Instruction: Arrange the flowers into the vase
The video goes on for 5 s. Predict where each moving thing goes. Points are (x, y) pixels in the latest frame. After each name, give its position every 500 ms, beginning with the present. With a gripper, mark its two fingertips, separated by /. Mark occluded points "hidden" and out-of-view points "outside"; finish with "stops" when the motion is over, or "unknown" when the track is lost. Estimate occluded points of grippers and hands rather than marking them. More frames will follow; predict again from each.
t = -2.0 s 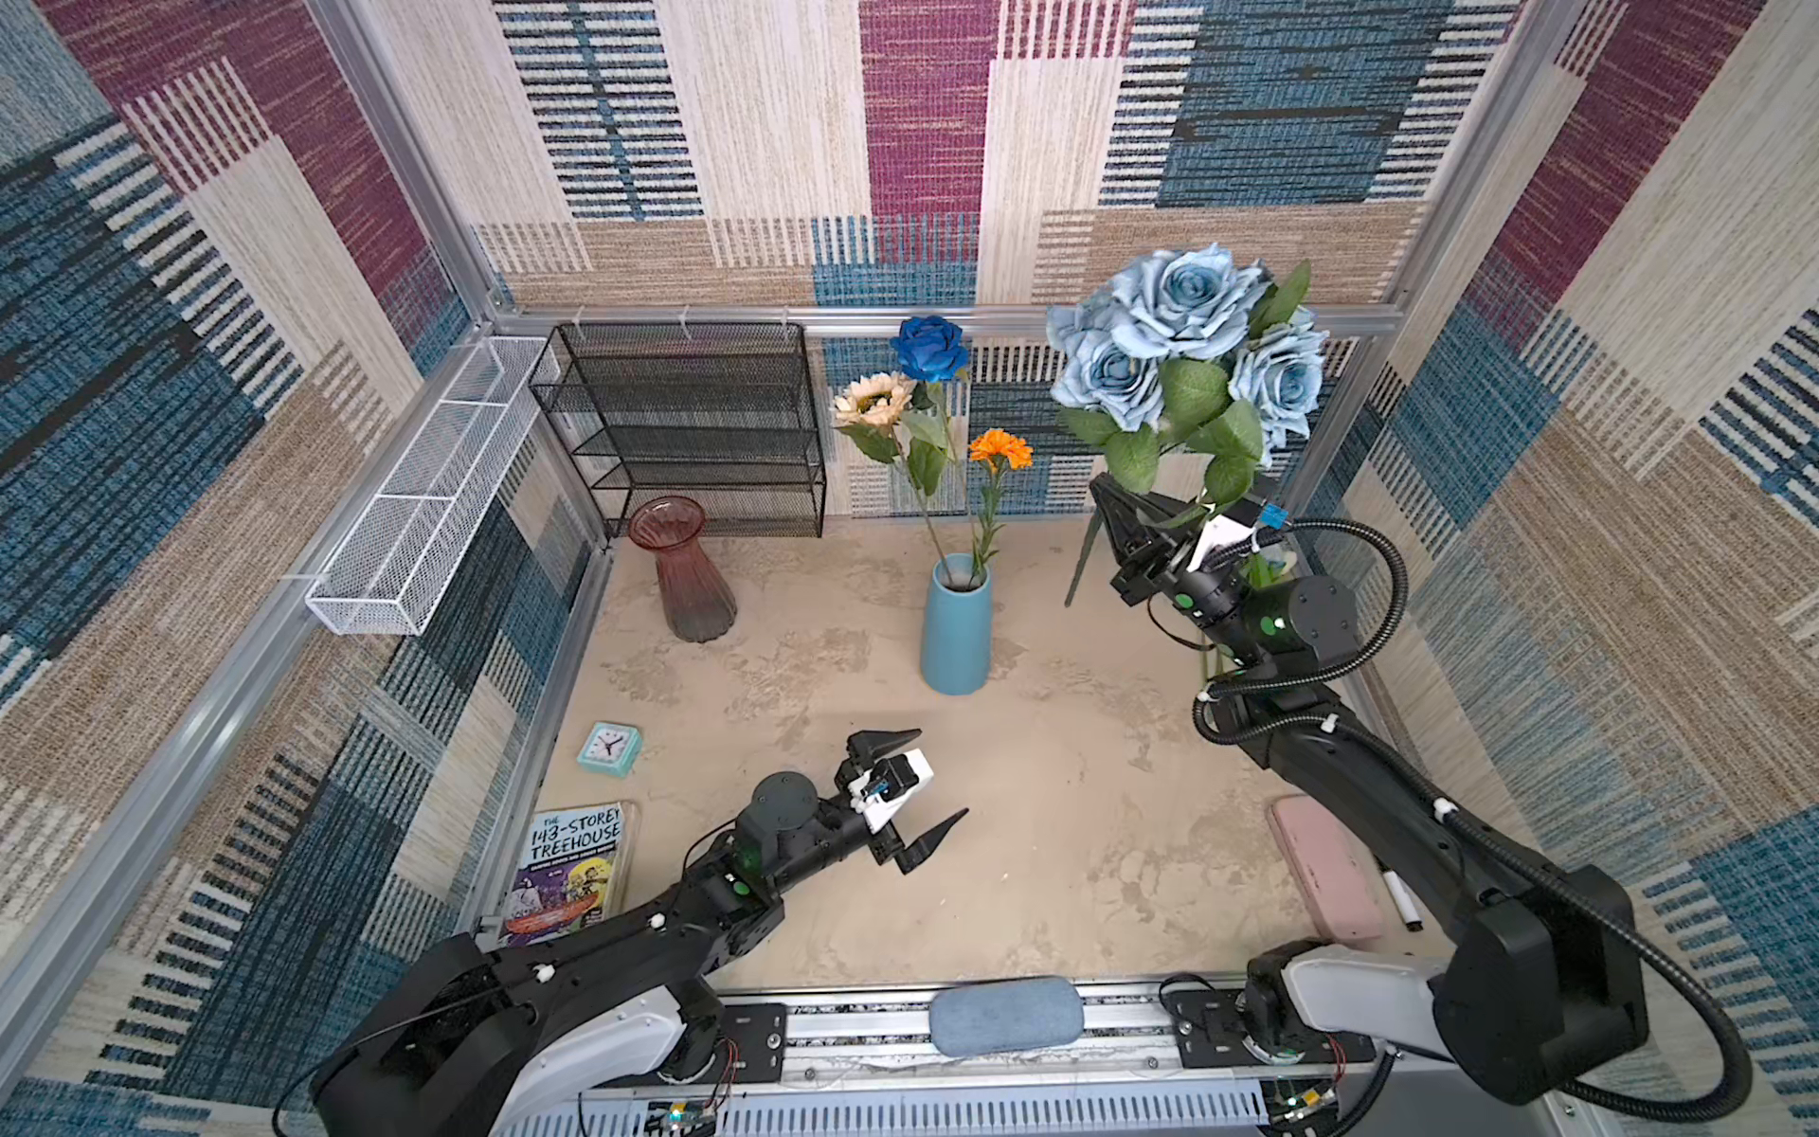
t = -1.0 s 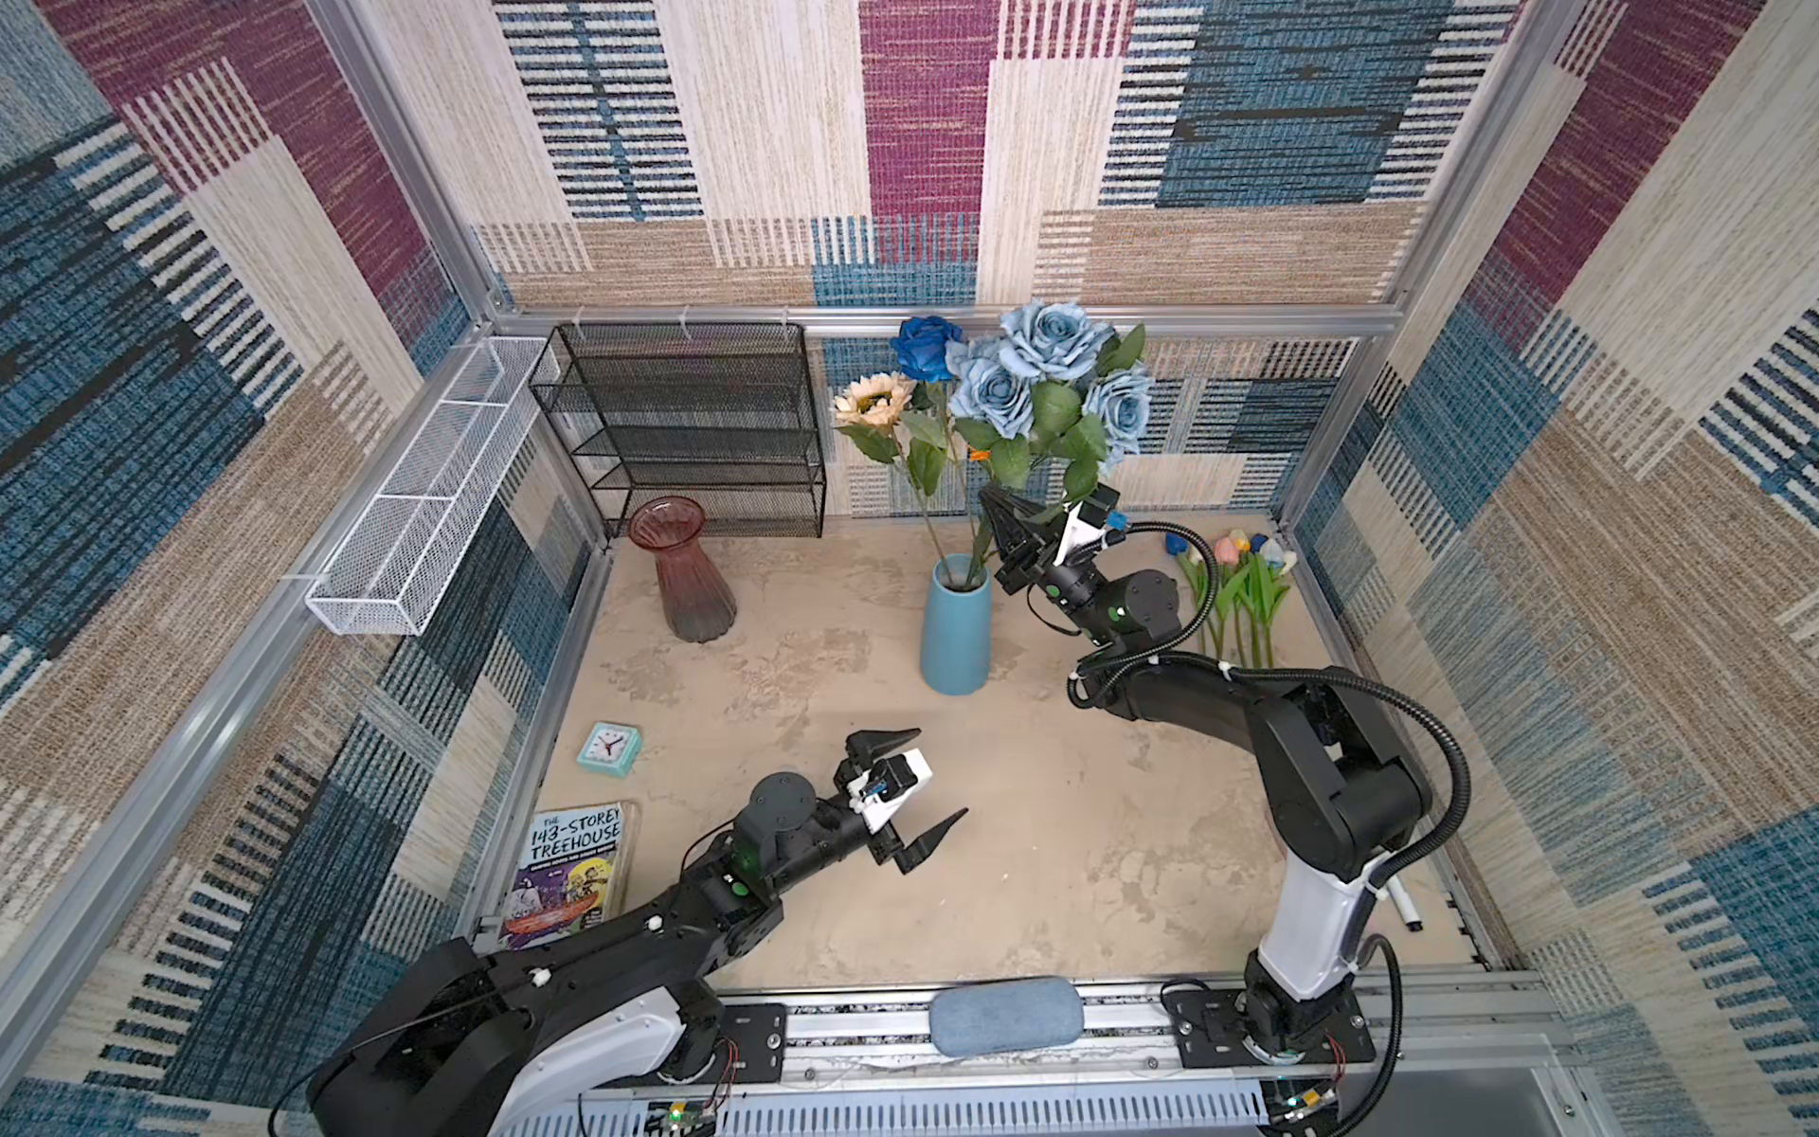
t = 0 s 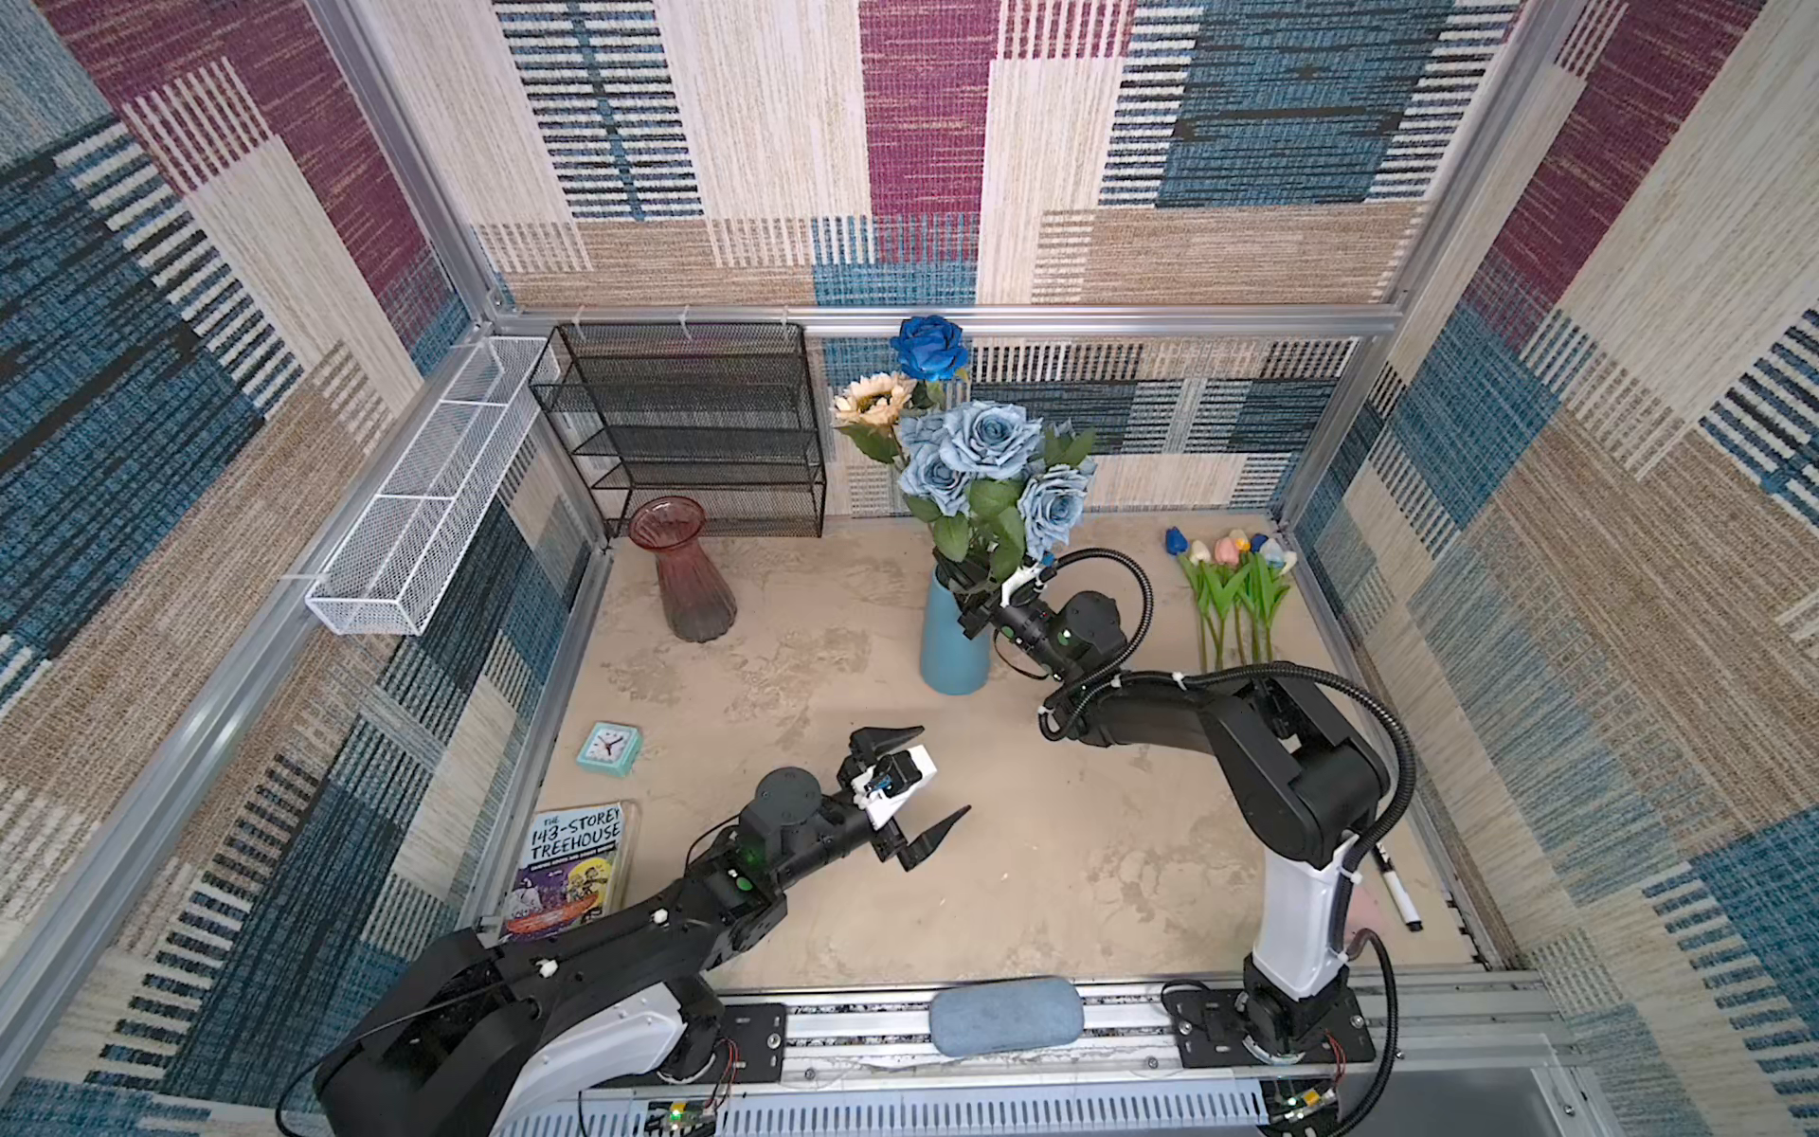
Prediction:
dark blue rose: (938, 421) (925, 416) (921, 415) (907, 420) (896, 423) (898, 421) (899, 420) (904, 418) (920, 406) (928, 406) (944, 404)
cream sunflower: (895, 455) (903, 457) (904, 458) (915, 458) (924, 458) (924, 458) (924, 457) (926, 455) (942, 439) stops
robot's left gripper: (924, 732)/(966, 807) (925, 732)/(968, 807) (925, 732)/(967, 807) (921, 731)/(965, 804) (917, 731)/(962, 805) (908, 729)/(956, 800) (904, 684)/(958, 745) (935, 604)/(992, 649) (935, 582)/(995, 621) (922, 584)/(985, 617) (922, 570)/(985, 597)
robot's right gripper: (935, 550)/(942, 544) (932, 568)/(960, 550) (940, 579)/(982, 551) (950, 617)/(1005, 575) (963, 646)/(1020, 602) (947, 637)/(1003, 596) (969, 658)/(1025, 616) (1049, 690)/(1113, 643) (1068, 733)/(1128, 683) stops

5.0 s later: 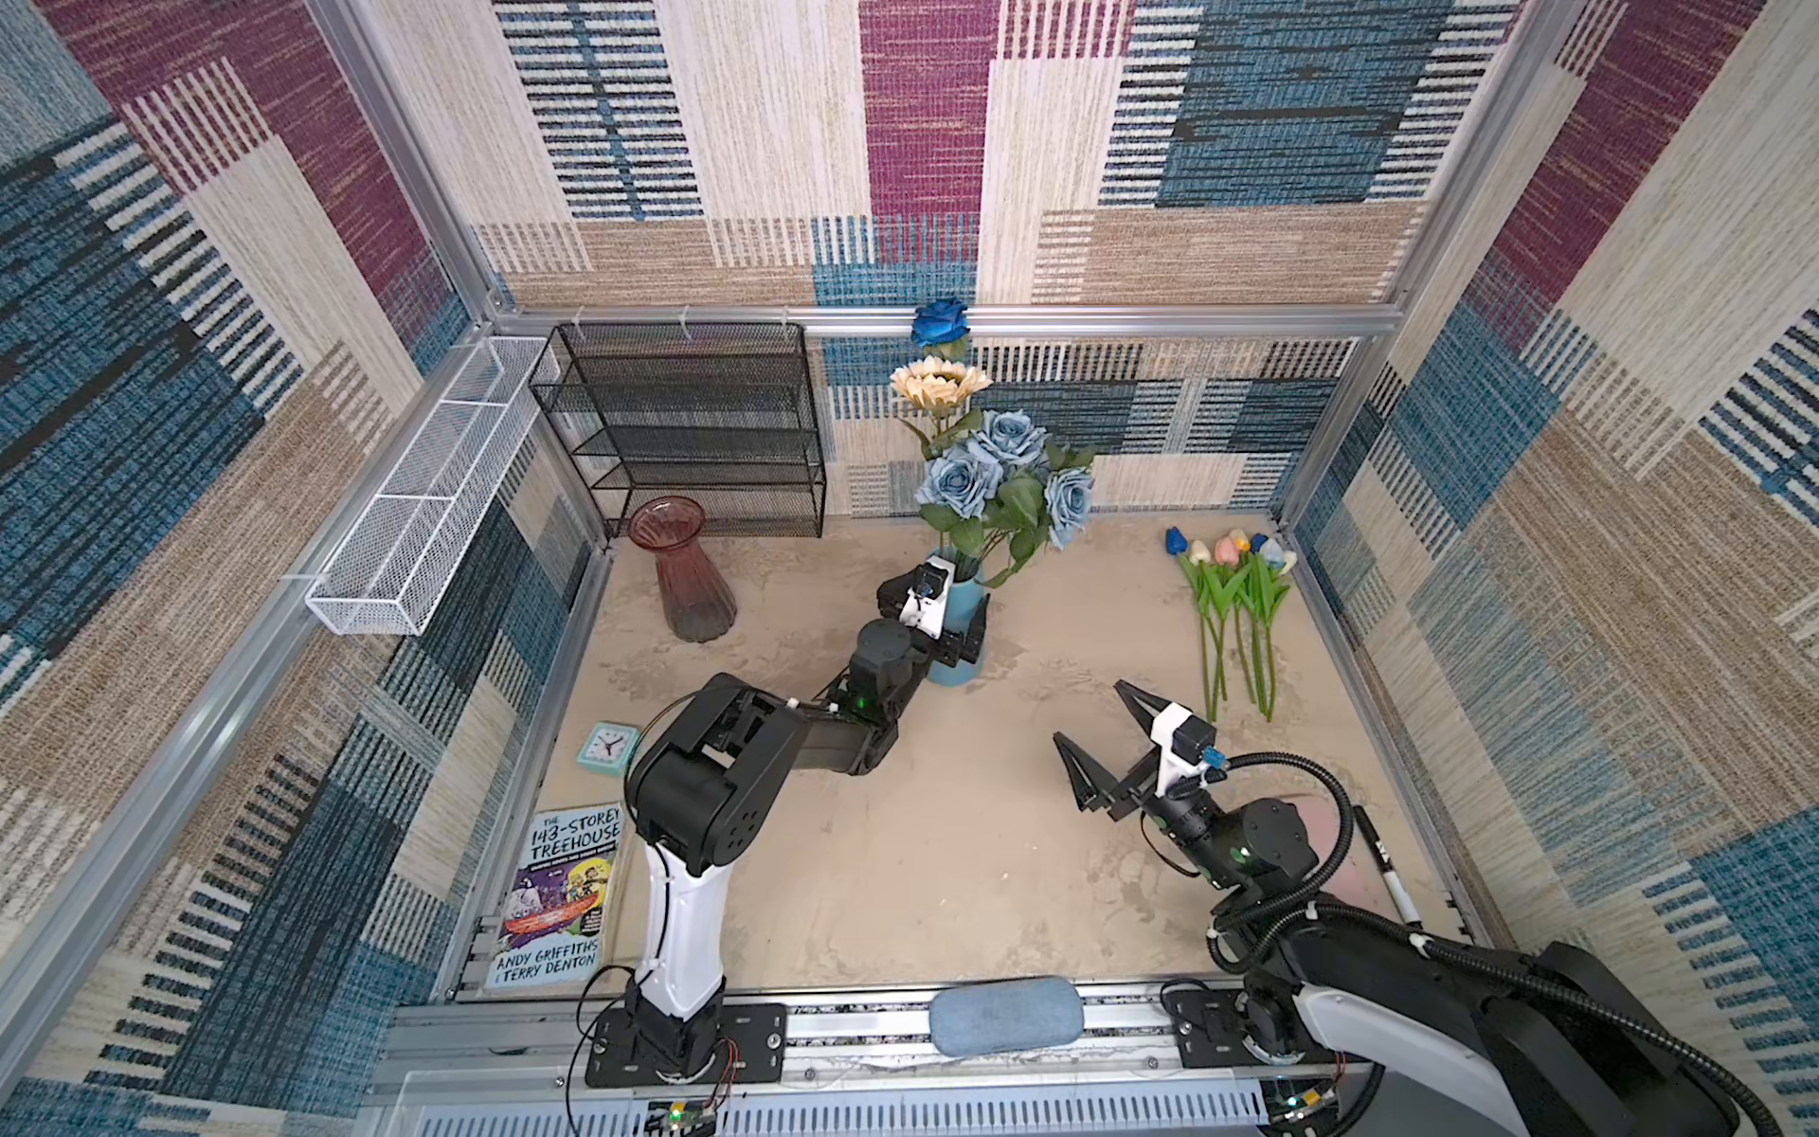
light blue rose bouquet: (1000, 497) (998, 480) (1004, 483) (1010, 475) (1014, 445) (1017, 409) (989, 400) (954, 393) stops
teal ceramic vase: (958, 620) (958, 611) (960, 611) (963, 605) (968, 571) (974, 529) (946, 519) (928, 520) stops
dark blue rose: (946, 404) (924, 398) (939, 396) (950, 389) (934, 365) (910, 336) (884, 333) (857, 340) stops
cream sunflower: (944, 438) (938, 429) (949, 429) (958, 423) (953, 402) (942, 376) (916, 372) (893, 365) stops
robot's left gripper: (923, 570)/(985, 597) (930, 565)/(986, 589) (936, 565)/(991, 592) (941, 554)/(997, 580) (954, 528)/(1010, 553) (952, 483)/(1011, 496) (914, 482)/(970, 492) (905, 482)/(961, 488) (905, 473)/(968, 482) (899, 480)/(963, 494) (816, 544)/(891, 567)

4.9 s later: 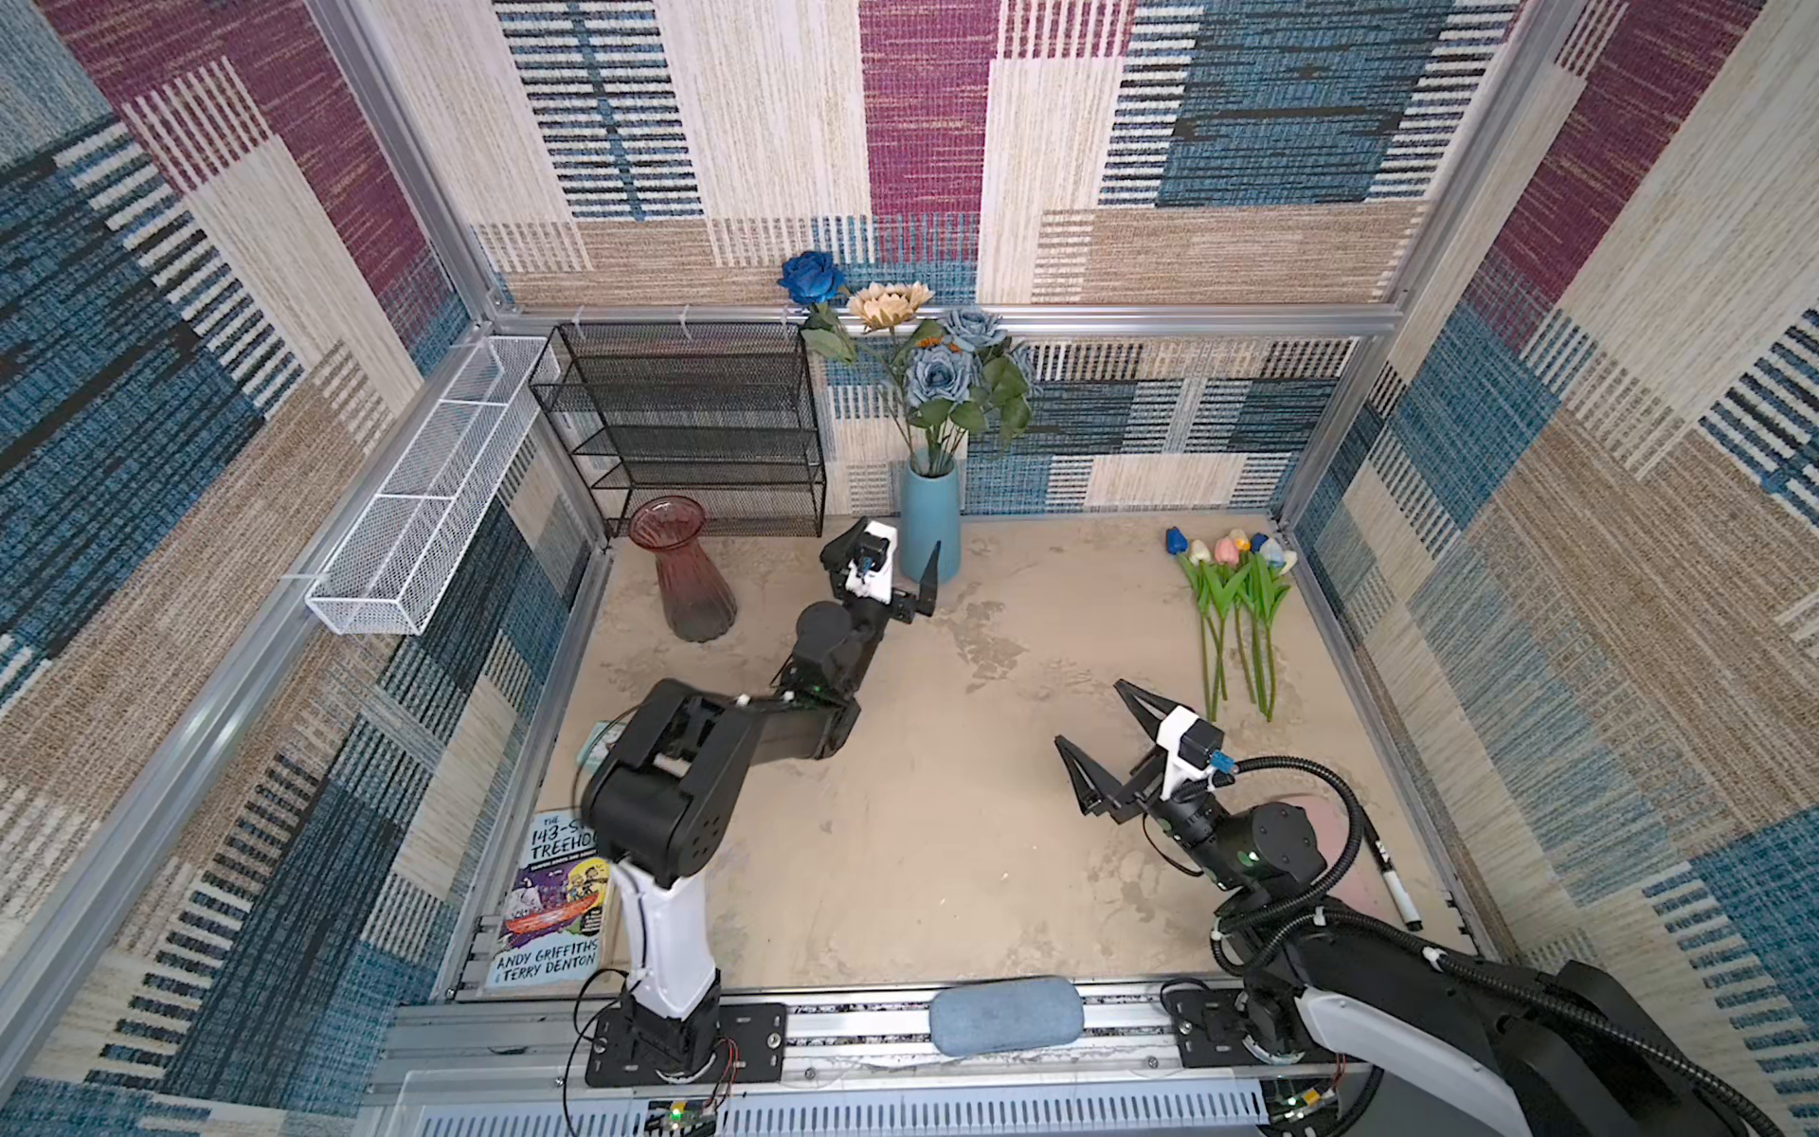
red glass vase: (682, 568) (682, 568) (682, 568) (682, 568) (682, 567) (680, 562) (720, 577) (912, 611) (1020, 682) stops
robot's left gripper: (866, 520)/(935, 544) (681, 620)/(760, 630) (634, 600)/(707, 609) (645, 560)/(712, 573) (642, 523)/(706, 535) (663, 519)/(706, 528) (700, 535)/(741, 546) (920, 567)/(950, 602) (1038, 635)/(1056, 679) (1027, 634)/(1052, 686) (995, 647)/(1029, 712)
robot's right gripper: (1058, 739)/(1116, 685) (1050, 745)/(1104, 690) (1053, 744)/(1109, 688) (1050, 744)/(1105, 689) (1050, 743)/(1106, 687) (1049, 742)/(1105, 688) (1053, 736)/(1111, 683) (1087, 561)/(1156, 548) (1149, 545)/(1211, 553) (1140, 564)/(1204, 570) (1143, 564)/(1211, 567)

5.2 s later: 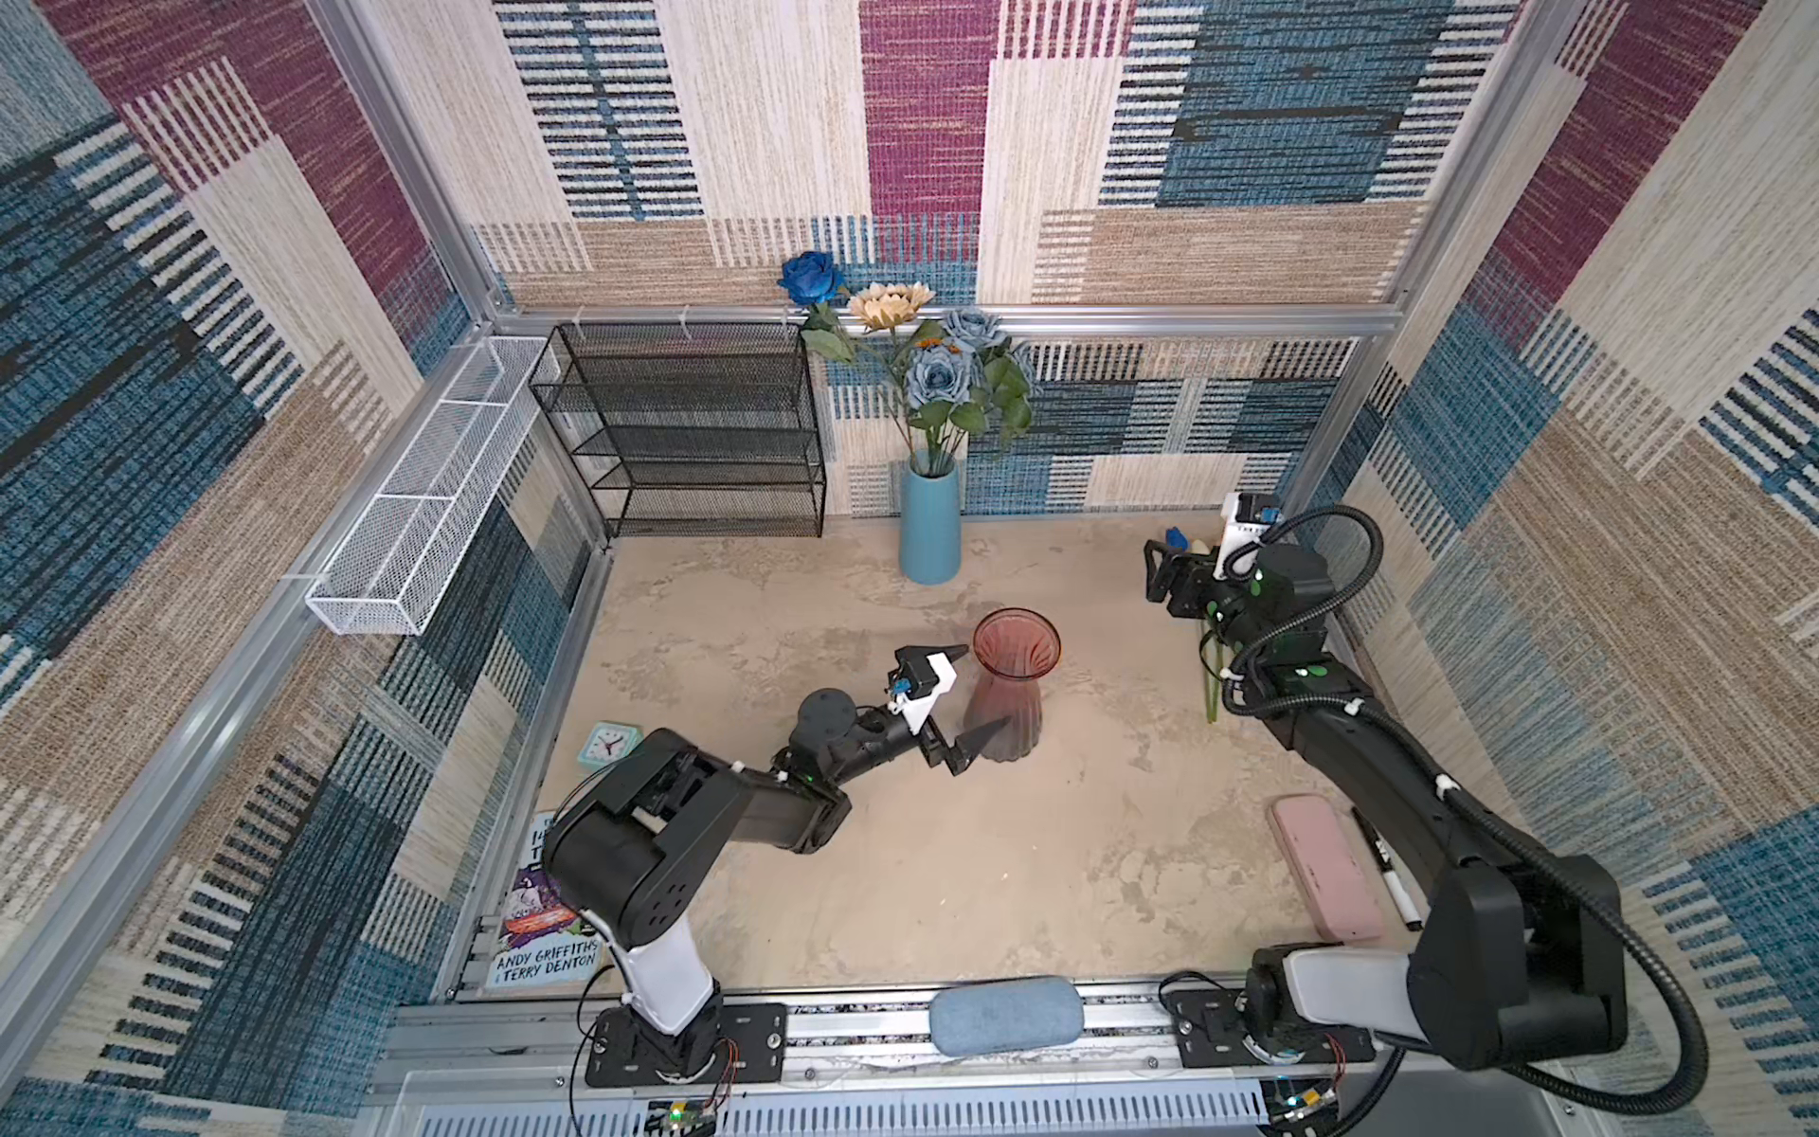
white tulip: (1205, 620) (1205, 620) (1205, 620) (1204, 620) (1201, 608) (1189, 544) (1123, 514) (1066, 517) (1015, 563) (995, 605) (986, 642)
robot's left gripper: (969, 652)/(1009, 718) (946, 693)/(988, 767) (946, 756)/(980, 825) (963, 748)/(995, 821) (947, 747)/(986, 825) (912, 730)/(964, 802) stops
robot's right gripper: (1151, 545)/(1213, 552) (1190, 565)/(1213, 569) (1191, 607)/(1209, 610) (1194, 629)/(1209, 632) (1194, 619)/(1197, 620) (1183, 541)/(1185, 541) (1108, 556)/(1110, 553) (1044, 545)/(1045, 542) (1007, 590)/(1008, 587) (996, 613)/(1005, 601) (1032, 589)/(1060, 563)

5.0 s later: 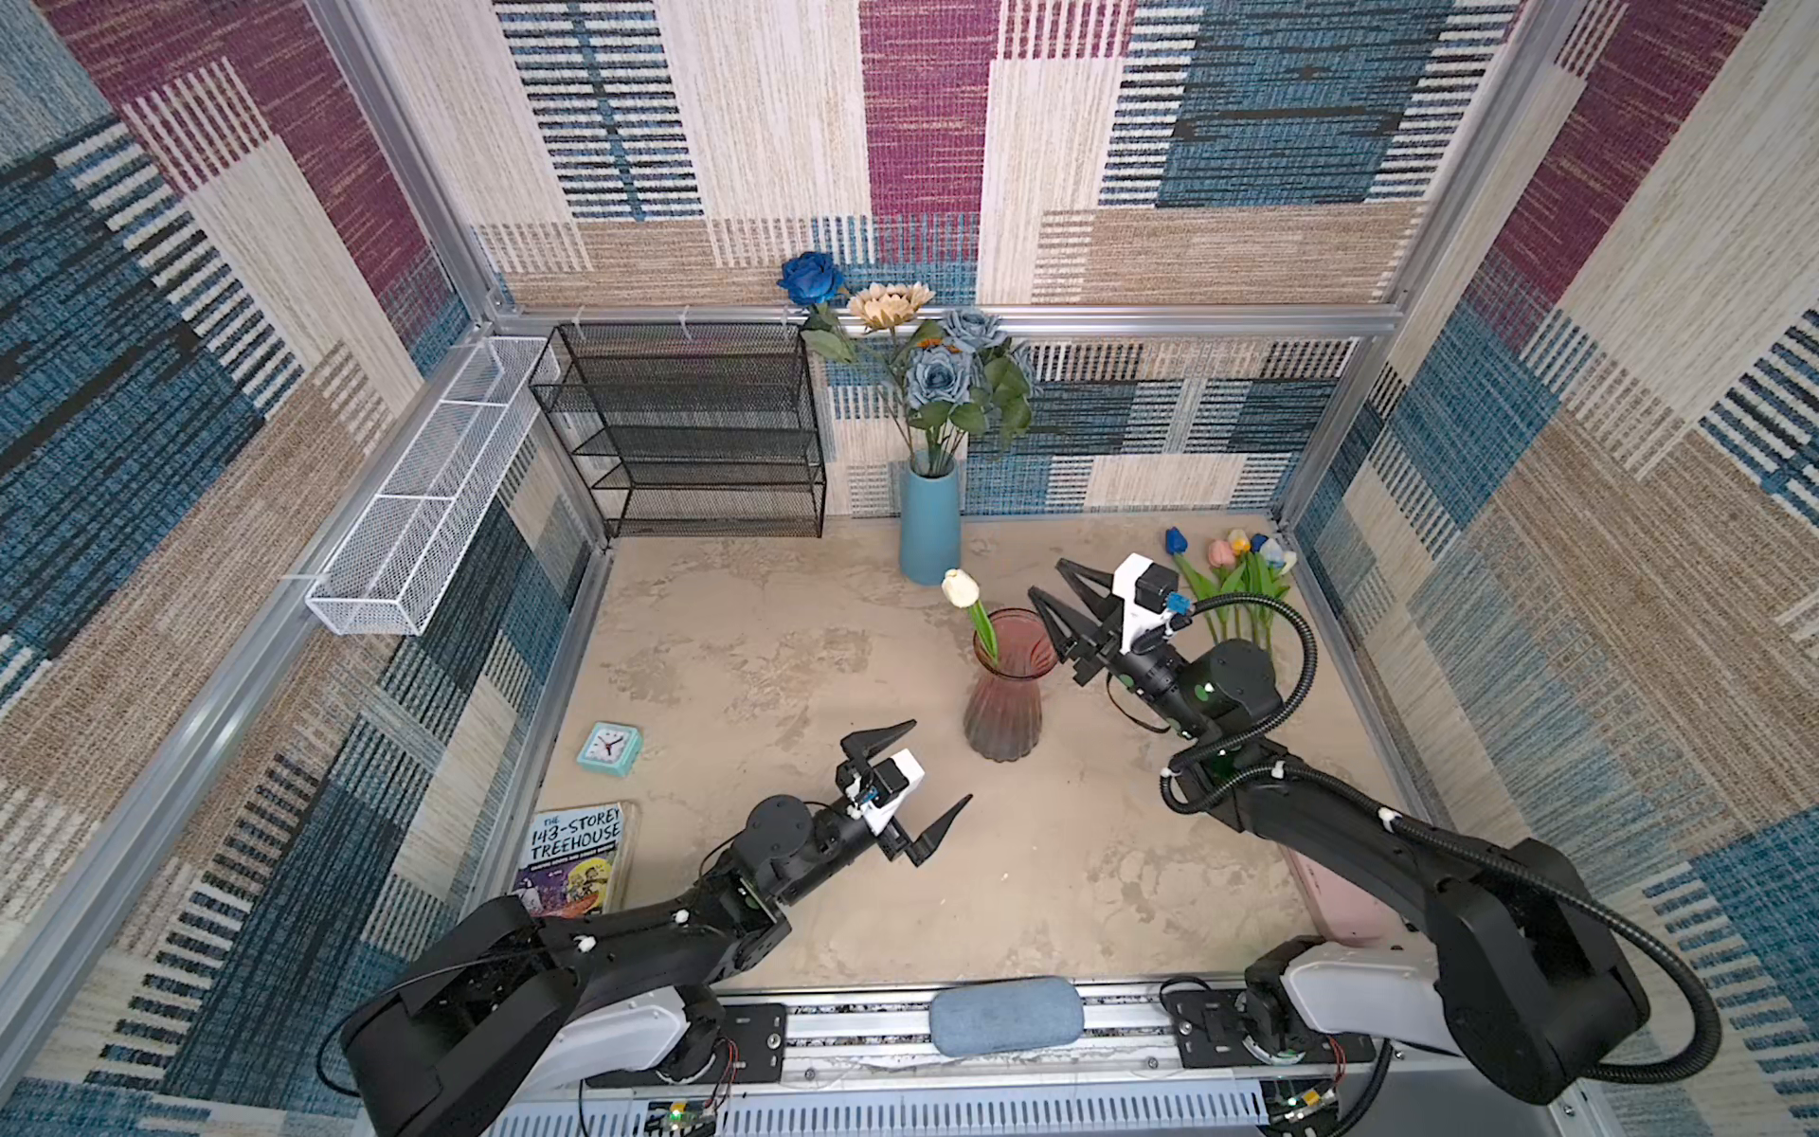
blue tulip: (1202, 608) (1202, 608) (1202, 608) (1202, 608) (1182, 603) (1178, 581) (1146, 550) (1104, 533) (1057, 524) (1024, 573) (1008, 636)
robot's right gripper: (1032, 589)/(1060, 563) (1202, 508)/(1232, 512) (1194, 579)/(1218, 580) (1191, 605)/(1210, 606) (1184, 603)/(1187, 603) (1188, 586)/(1191, 586) (1148, 550)/(1152, 549) (1100, 550)/(1103, 547) (1036, 537)/(1038, 533) (1023, 570)/(1026, 565) (1010, 607)/(1022, 592)

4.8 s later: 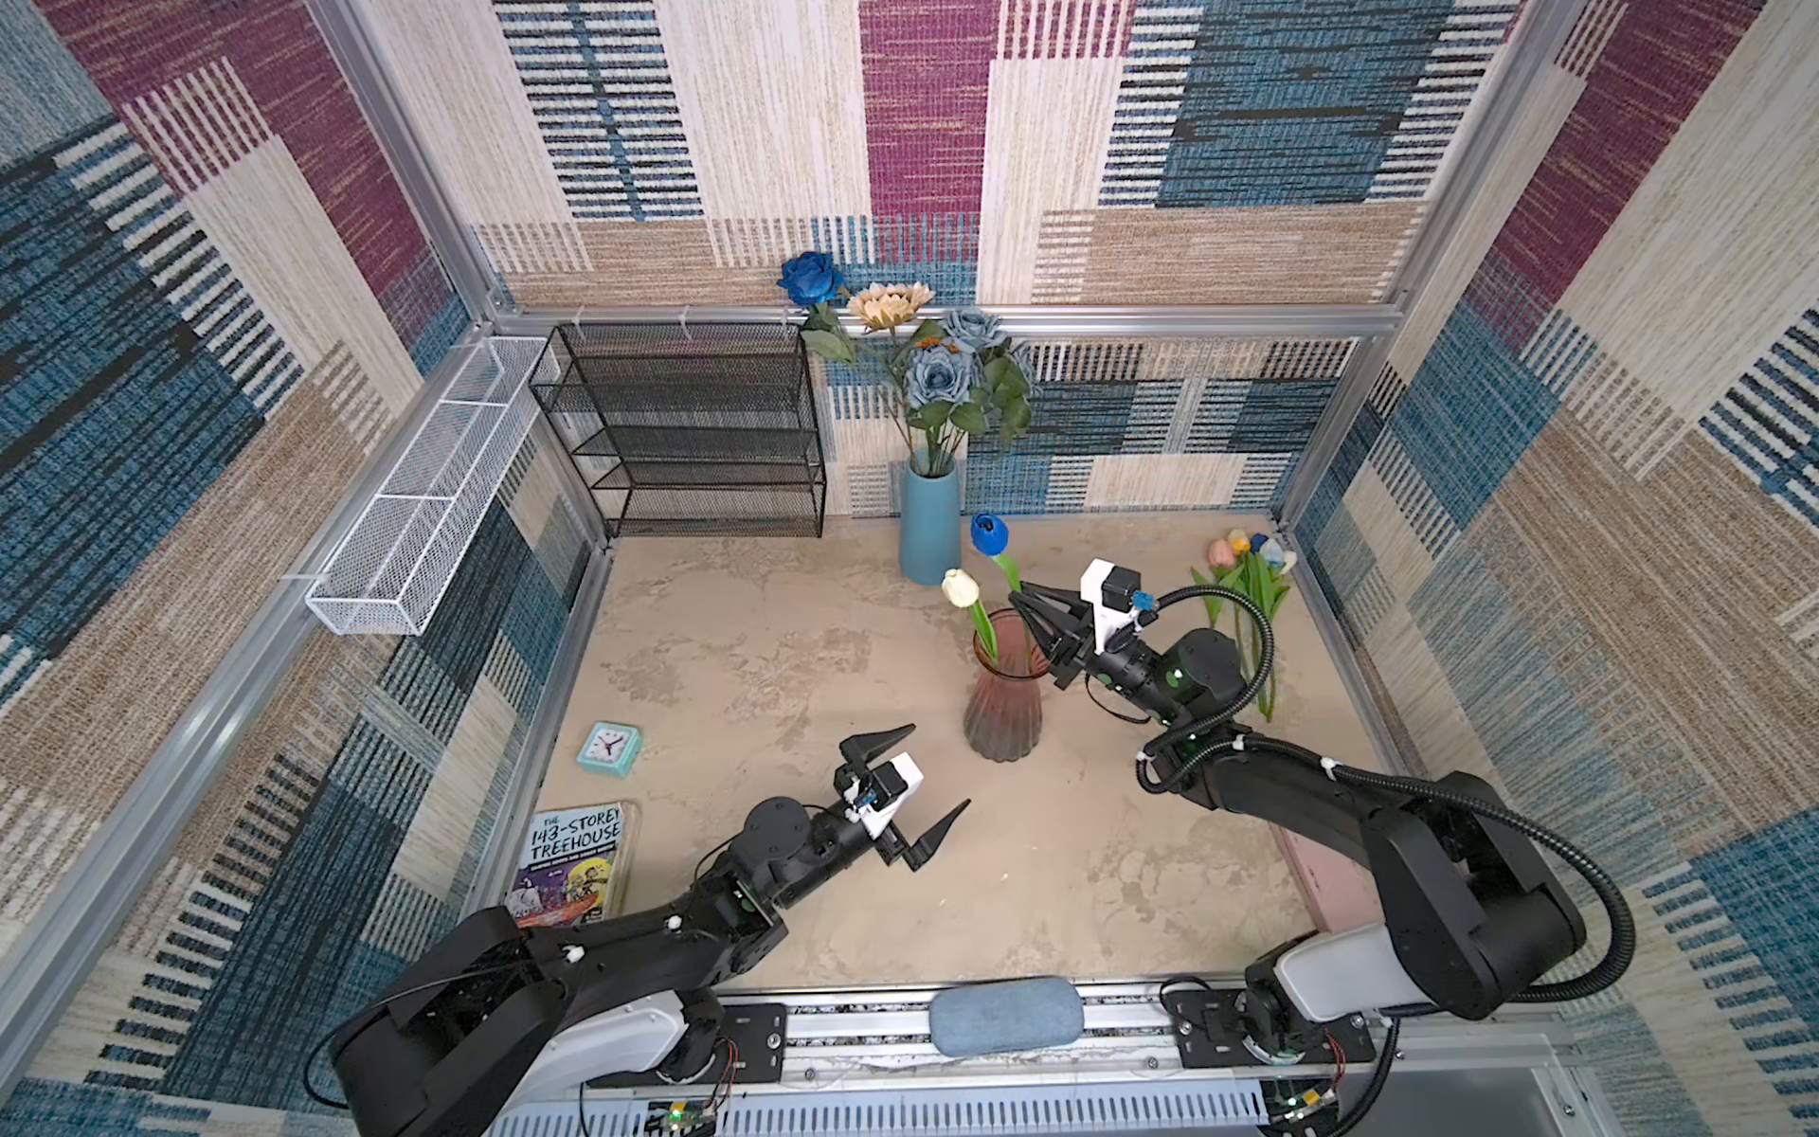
blue tulip: (1015, 611) (1000, 666) stops
pink tulip: (1214, 620) (1214, 620) (1214, 620) (1214, 620) (1214, 620) (1211, 620) (1197, 622) (1169, 620) (1120, 594) (1109, 539) (1089, 497)
robot's right gripper: (1012, 596)/(1019, 586) (1023, 607)/(1046, 584) (1181, 509)/(1214, 509) (1216, 582)/(1242, 591) (1208, 613)/(1231, 622) (1211, 619)/(1221, 623) (1196, 627)/(1198, 628) (1174, 619)/(1177, 619) (1117, 609)/(1120, 609) (1121, 545)/(1123, 544) (1090, 523)/(1092, 521)

